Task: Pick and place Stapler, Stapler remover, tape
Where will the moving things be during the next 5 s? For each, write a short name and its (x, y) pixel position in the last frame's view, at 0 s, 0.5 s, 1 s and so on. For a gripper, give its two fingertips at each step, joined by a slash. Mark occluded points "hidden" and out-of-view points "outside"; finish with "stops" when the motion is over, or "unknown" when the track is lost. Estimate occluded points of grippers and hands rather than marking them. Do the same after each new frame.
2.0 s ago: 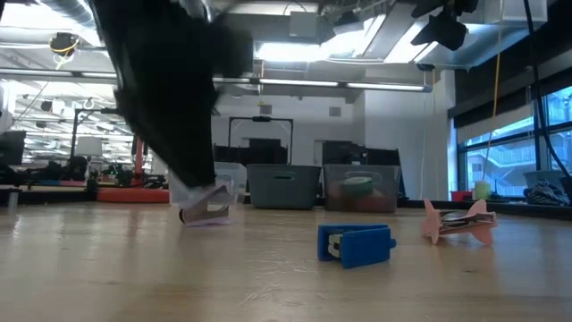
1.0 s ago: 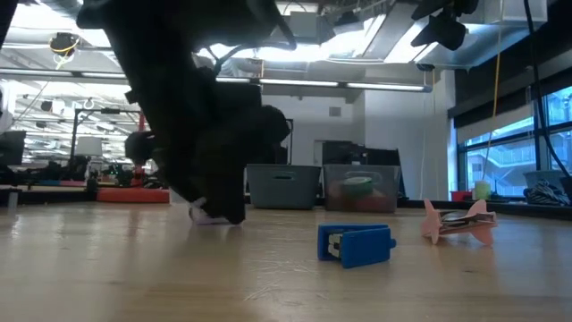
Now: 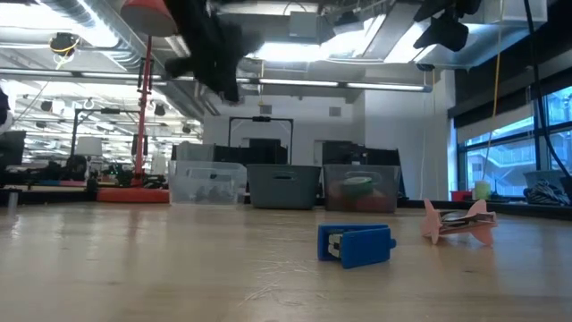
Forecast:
lilac staple remover: (229, 93) (211, 179) (213, 190) (219, 192) stops
blue mini stapler: (356, 245) (356, 245) (356, 245) (356, 245) (356, 245) (356, 245) (356, 245) (356, 245) (356, 245) (358, 241) (324, 121)
robot's left gripper: (233, 102)/(235, 102) (214, 180)/(216, 180) (212, 188)/(223, 187) (227, 147)/(245, 134) (301, 43)/(313, 2) (359, 68)/outside (351, 193)/(393, 153) (316, 263)/(351, 263) (322, 268)/(353, 280) (343, 281)/(350, 283) (319, 123)/(323, 121)
robot's right gripper: (415, 22)/(414, 48) (415, 22)/(414, 48) (416, 23)/(416, 49) (417, 23)/(416, 49) (416, 23)/(414, 48) (414, 21)/(412, 47) (406, 14)/(404, 40) stops

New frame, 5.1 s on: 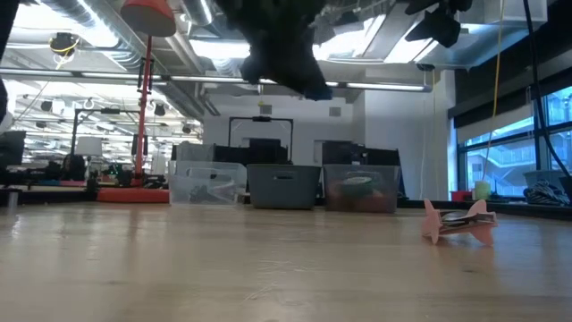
lilac staple remover: (219, 192) (219, 192) (218, 192) (211, 191) (208, 191) (206, 191) (206, 191) (214, 191) (218, 191) (227, 191) (232, 191)
blue mini stapler: (316, 91) (278, 122) hidden hidden hidden hidden hidden hidden hidden hidden hidden
clear plastic bin: (207, 182) (207, 182) (207, 181) (203, 177) (197, 179) (195, 180) (196, 180) (199, 181) (201, 181) (208, 183) (212, 183)
robot's left gripper: (319, 100)/(323, 98) (279, 124)/(282, 123) (271, 173)/(273, 173) (278, 185)/(283, 184) (271, 142)/(282, 137) (160, 125)/(162, 134) (130, 159)/(130, 159) (169, 171)/(169, 171) (131, 171)/(131, 171) (158, 184)/(158, 184) (174, 102)/(174, 102)
robot's right gripper: (406, 15)/(405, 41) (404, 17)/(405, 43) (400, 26)/(406, 49) (400, 27)/(407, 50) (400, 27)/(407, 50) (401, 26)/(406, 49) (402, 25)/(407, 48) (402, 25)/(407, 48) (403, 26)/(408, 49) (403, 26)/(408, 49) (416, 12)/(417, 43)

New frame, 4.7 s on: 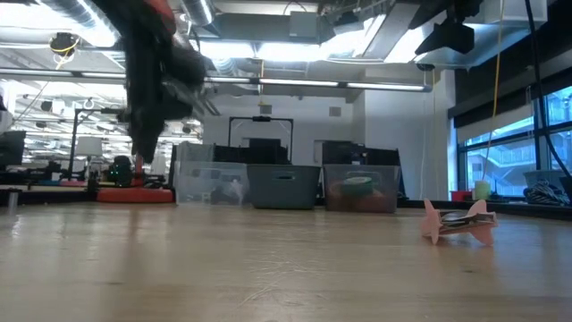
robot's left gripper: (146, 167)/(146, 167) (204, 37)/(204, 37) outside outside outside outside (223, 1)/outside stops
robot's right gripper: (409, 30)/(415, 54) outside/(406, 27) (419, 25)/(408, 66) (435, 74)/(419, 110) (427, 133)/(451, 162) (353, 139)/(404, 166) (377, 169)/(426, 187) (445, 173)/(488, 183) (451, 199)/(494, 208) (443, 215)/(485, 224) (443, 228)/(479, 236)

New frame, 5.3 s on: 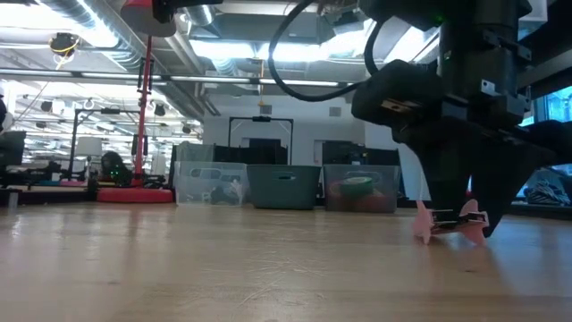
pink finned stapler: (450, 222) (403, 145) (374, 98) hidden hidden hidden hidden hidden hidden hidden hidden
robot's right gripper: (445, 227)/(479, 235) (439, 218)/(445, 220) (349, 27)/(353, 30) outside outside outside outside outside outside outside outside

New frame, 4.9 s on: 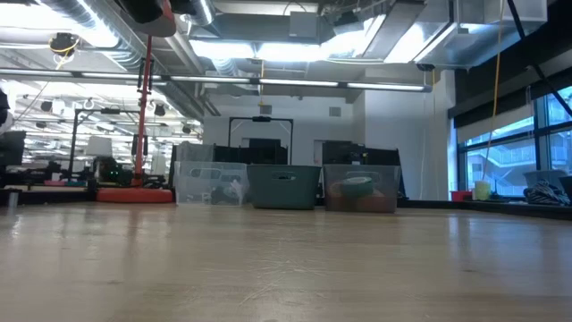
pink finned stapler: hidden hidden (278, 82) (212, 157) (199, 183) (197, 190) (197, 193) stops
robot's left gripper: outside outside (277, 74)/(277, 74) (204, 154)/(204, 154) (193, 182)/(193, 182) (202, 172)/(202, 174) (216, 2)/outside outside (138, 71)/(137, 68) (147, 98)/(147, 98) (147, 99)/(147, 99)

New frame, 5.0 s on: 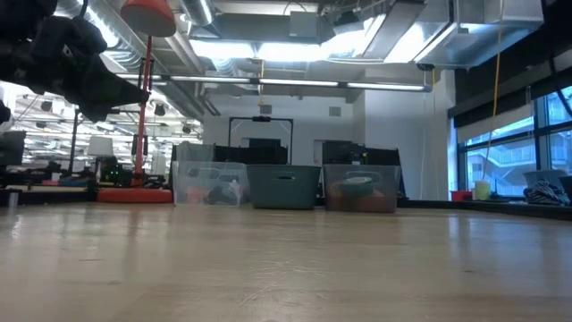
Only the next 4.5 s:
robot's right gripper: outside (356, 99)/(356, 99) (416, 104)/(416, 104) (452, 102)/(450, 103) (462, 63)/(457, 68) stops

